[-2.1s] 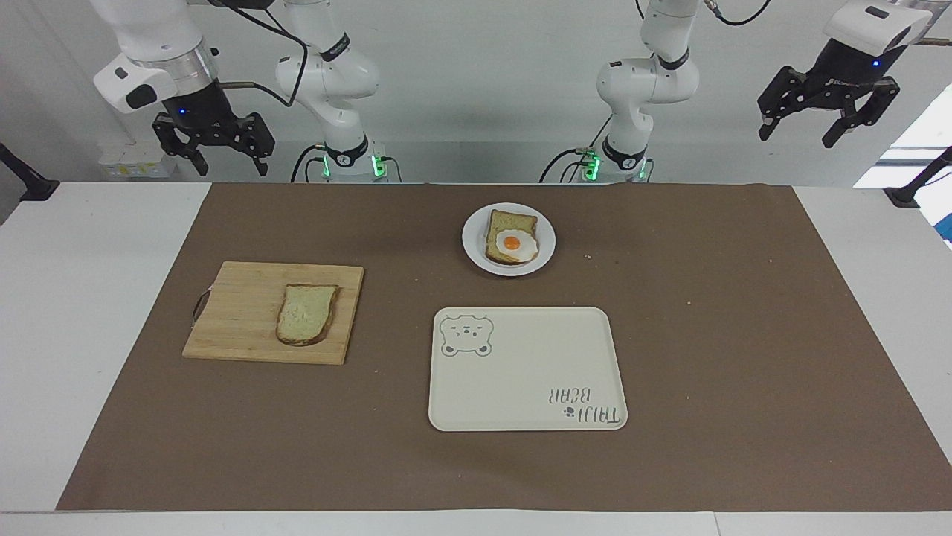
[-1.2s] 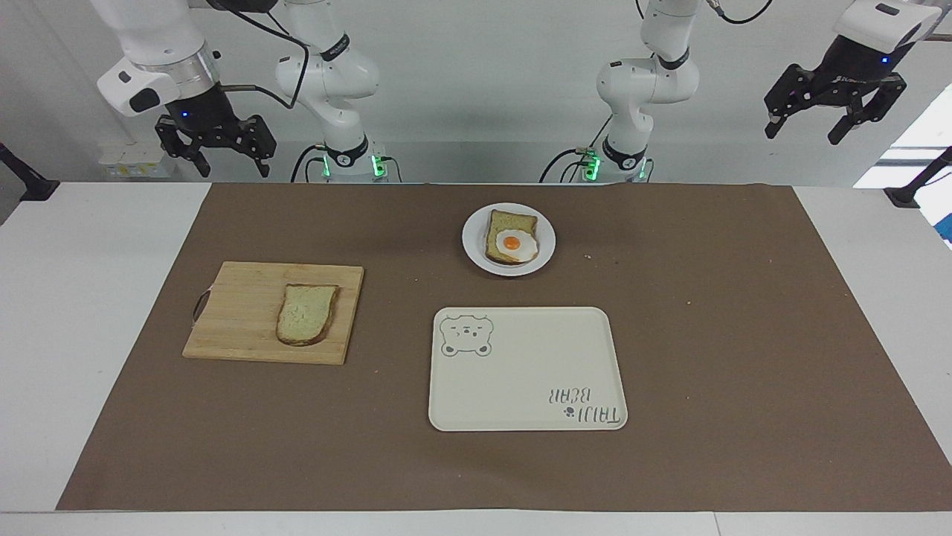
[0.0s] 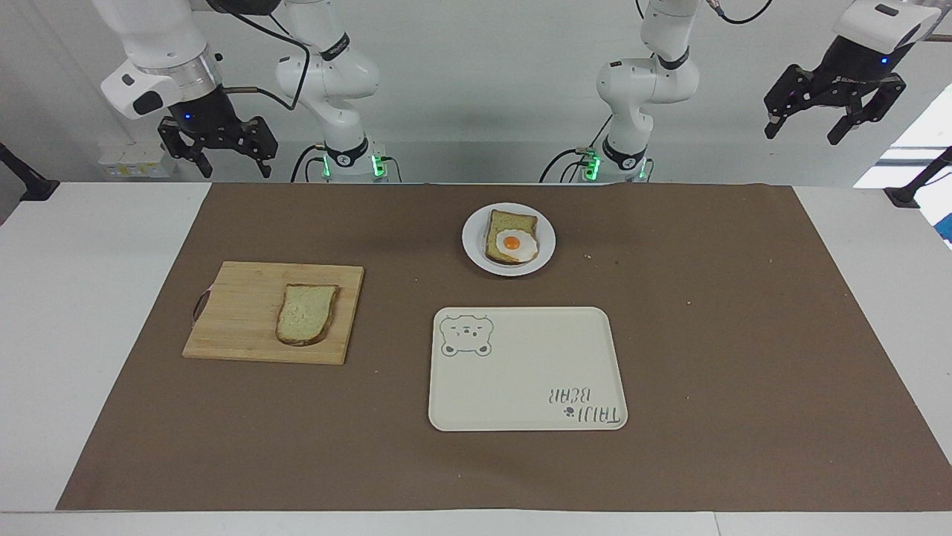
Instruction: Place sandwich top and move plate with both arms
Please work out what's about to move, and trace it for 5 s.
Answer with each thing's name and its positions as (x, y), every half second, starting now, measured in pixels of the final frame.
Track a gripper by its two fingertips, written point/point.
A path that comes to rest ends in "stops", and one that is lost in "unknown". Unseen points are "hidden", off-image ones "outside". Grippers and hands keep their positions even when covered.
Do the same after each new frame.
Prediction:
robot's right gripper: (210, 173)/(265, 174) (211, 178)/(266, 179) (208, 205)/(261, 205) (219, 252)/(267, 248) (236, 284)/(279, 278) (251, 303)/(291, 297) (264, 312)/(303, 305) (269, 312)/(305, 306) (284, 313)/(294, 311) (288, 313)/(291, 312) (287, 297)/(290, 296)

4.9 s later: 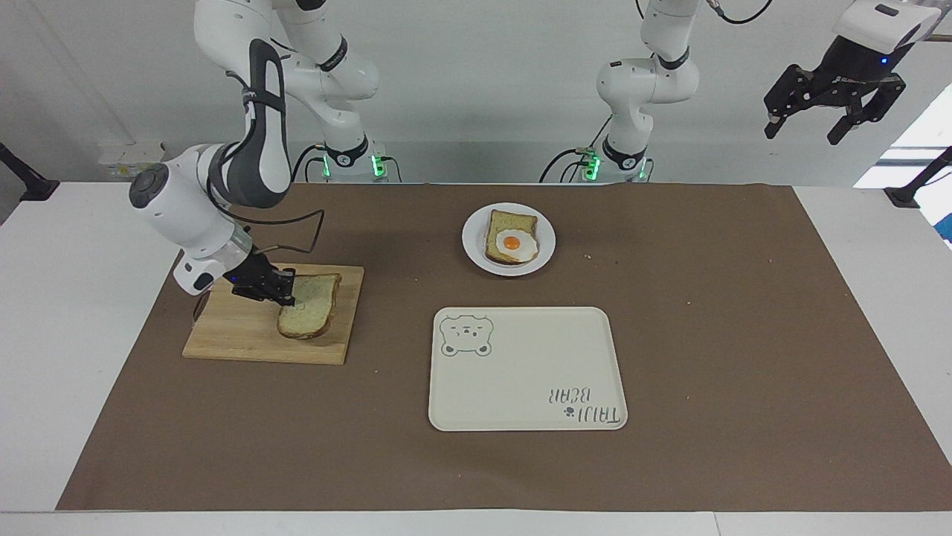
plain bread slice: (308, 305) (327, 279) (381, 258) (454, 238) (495, 235) (511, 238) stops
robot's right gripper: (287, 302)/(290, 302) (302, 271)/(305, 270) (379, 253)/(383, 253) (438, 234)/(442, 233) (484, 233)/(488, 233) (491, 237)/(494, 237) (493, 236)/(496, 236) (493, 240)/(498, 240) (474, 250)/(509, 245) (432, 267)/(474, 265) (396, 255)/(441, 256)

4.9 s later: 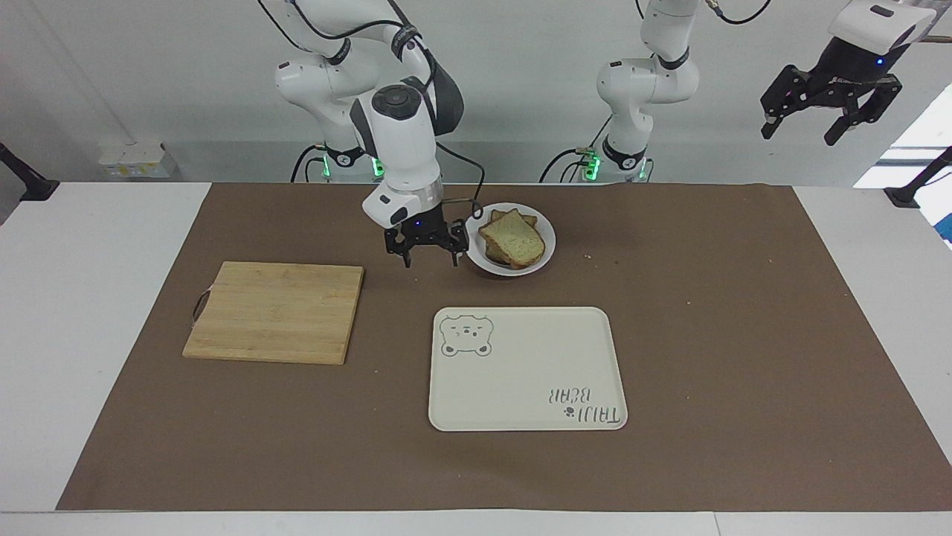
plain bread slice: (513, 237) (513, 237) (513, 237) (513, 237) (513, 237) (513, 237) (513, 237) (513, 237) (513, 237) (517, 241) (537, 291)
white round plate: (509, 240) (509, 240) (509, 240) (509, 240) (509, 240) (509, 240) (509, 240) (509, 240) (509, 240) (513, 242) (531, 293)
toast with fried egg: (512, 238) (512, 238) (512, 238) (512, 238) (512, 238) (512, 238) (512, 238) (512, 238) (512, 238) (513, 241) (531, 291)
robot's left gripper: (762, 139)/(821, 144) (719, 174)/(772, 181) (641, 209)/(683, 221) (576, 228)/(609, 242) (560, 229)/(584, 246) (554, 228)/(572, 246) (549, 238)/(561, 252) (546, 238)/(555, 250) (546, 241)/(547, 242) (547, 242)/(548, 242) (576, 282)/(577, 282)
robot's right gripper: (400, 259)/(445, 259) (351, 232)/(400, 235) (298, 200)/(349, 206) (231, 174)/(285, 181) (227, 174)/(282, 178) (229, 167)/(284, 168) (206, 162)/(263, 162) stops

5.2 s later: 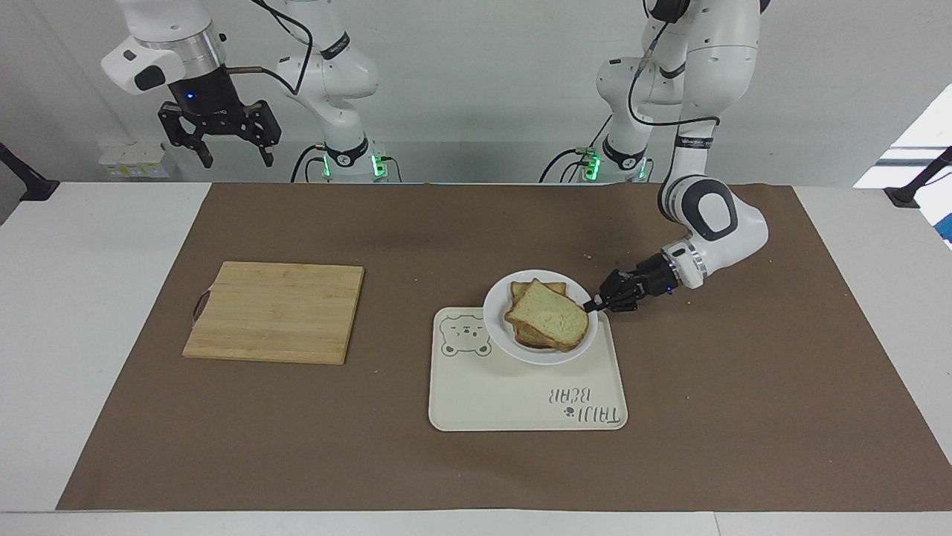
plain bread slice: (546, 314) (552, 343) (545, 356) stops
white round plate: (540, 317) (544, 346) (539, 357) stops
toast with fried egg: (540, 314) (543, 343) (539, 354) stops
robot's left gripper: (585, 307)/(586, 308) (592, 346)/(593, 347) (586, 348)/(587, 349) (586, 342)/(602, 353) (631, 336)/(663, 353) (688, 324)/(731, 340) (719, 286)/(772, 299) (740, 219)/(797, 230) (729, 202)/(782, 210) (727, 203)/(779, 210) (737, 195)/(791, 198)

